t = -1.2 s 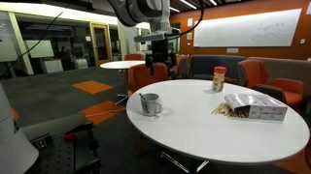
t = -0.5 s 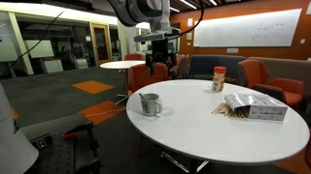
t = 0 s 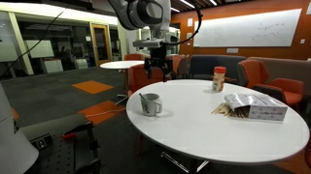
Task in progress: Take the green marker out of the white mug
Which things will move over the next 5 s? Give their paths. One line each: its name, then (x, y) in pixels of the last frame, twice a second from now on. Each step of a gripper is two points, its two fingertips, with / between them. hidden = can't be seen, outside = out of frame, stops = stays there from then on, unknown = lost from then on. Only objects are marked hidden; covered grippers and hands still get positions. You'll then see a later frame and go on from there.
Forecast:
green marker: (147, 101) (147, 101) (147, 101) (147, 101) (147, 101) (147, 101) (147, 101) (147, 99) (148, 98) (149, 92) (159, 89)
gripper: (165, 82)/(151, 79) (158, 93)/(152, 89) (153, 96)/(149, 92) (155, 95)/(151, 90) (153, 91)/(150, 88) (152, 96)/(150, 93) (150, 103)/(149, 100) (147, 103)/(146, 100) (147, 101)/(147, 101) (149, 91)/(149, 91) (154, 84)/(154, 84)

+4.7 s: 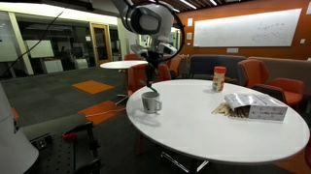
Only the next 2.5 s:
green marker: (151, 88) (166, 90) (185, 106) (193, 114) (193, 118) (193, 121)
gripper: (149, 86)/(149, 86) (165, 90)/(165, 90) (192, 106)/(192, 105) (195, 117)/(192, 116) (185, 114)/(174, 109) (184, 95)/(170, 90)

